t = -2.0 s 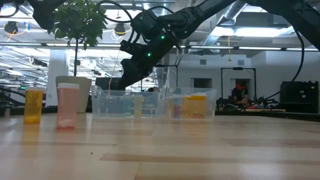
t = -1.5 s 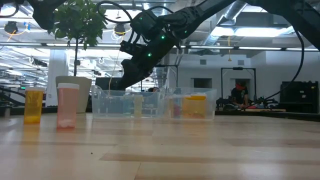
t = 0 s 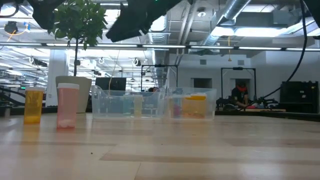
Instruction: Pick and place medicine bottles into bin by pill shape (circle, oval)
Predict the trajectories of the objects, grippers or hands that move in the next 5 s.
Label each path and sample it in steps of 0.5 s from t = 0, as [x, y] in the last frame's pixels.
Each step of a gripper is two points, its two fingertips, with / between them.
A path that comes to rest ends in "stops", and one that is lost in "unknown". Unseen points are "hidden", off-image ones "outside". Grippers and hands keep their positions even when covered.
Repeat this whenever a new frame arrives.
robot's right gripper: [108, 38]/[113, 41] [88, 6]/[95, 14] [82, 11]/[91, 21] [81, 17]/[91, 28] [85, 26]/[94, 36] [85, 28]/[94, 38] [82, 21]/[92, 34] [62, 46]/[76, 55] [59, 58]/[74, 65] [53, 79]/[69, 83] [59, 86]/[72, 89]

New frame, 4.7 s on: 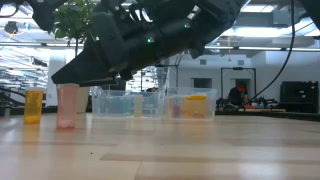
pink pill bottle: [67, 106] [67, 106] [66, 100] [101, 59] [119, 50] [113, 79] [110, 97] [111, 103] stops
robot's right gripper: [55, 79]/[70, 84] [61, 88]/[72, 90] [64, 84]/[70, 85] [82, 41]/[86, 44] [127, 34]/[129, 36] [107, 77]/[111, 78] [108, 88]/[112, 88] [108, 97]/[112, 96] [108, 98]/[112, 97] [107, 96]/[115, 95] [108, 74]/[115, 74]

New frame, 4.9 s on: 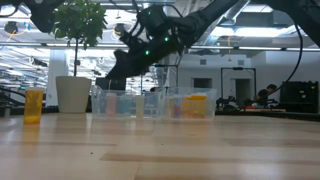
robot's left gripper: outside [57, 45]/[39, 16] [48, 80]/[31, 60] [50, 61]/[28, 34] [64, 11]/outside [66, 7]/outside [66, 7]/outside [66, 8]/outside [67, 8]/outside [67, 7]/outside [68, 8]/outside
robot's right gripper: [106, 80]/[114, 80] [129, 33]/[133, 36] [144, 6]/[144, 14] [71, 51]/[81, 55] [11, 56]/[34, 60] [19, 76]/[39, 77] [23, 77]/[43, 79] [26, 80]/[45, 82] [23, 82]/[43, 83] [21, 92]/[41, 92] [27, 90]/[35, 90]

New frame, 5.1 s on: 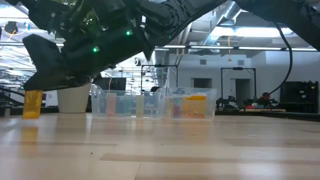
amber pill bottle: [33, 101] [66, 51] [120, 54] [136, 68] [126, 90] [127, 98] [130, 102] [132, 104] stops
robot's left gripper: [68, 8]/outside [69, 8]/outside [71, 10]/outside [74, 12]/outside [74, 11]/outside [74, 11]/outside [74, 11]/outside [74, 11]/outside [74, 11]/outside [74, 11]/outside [75, 5]/outside
robot's right gripper: [27, 87]/[35, 87] [57, 40]/[64, 44] [135, 38]/[138, 40] [128, 66]/[132, 67] [121, 85]/[126, 86] [124, 91]/[129, 91] [126, 93]/[130, 93] [128, 96]/[132, 96] [127, 96]/[133, 96] [126, 96]/[133, 95] [119, 74]/[126, 75]

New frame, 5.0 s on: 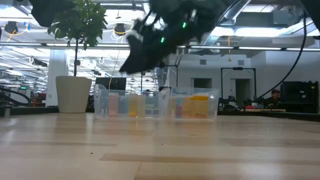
robot's left gripper: [75, 5]/outside outside [68, 12]/outside [69, 30]/[56, 4] [69, 39]/[54, 13] [69, 43]/[54, 20] [61, 11]/outside [47, 12]/outside [58, 22]/outside stops
robot's right gripper: [119, 74]/[126, 75] [168, 1]/[170, 6] outside/[242, 5] [257, 23]/[253, 31] [252, 43]/[247, 50] [253, 45]/[248, 50] [250, 47]/[246, 53] stops

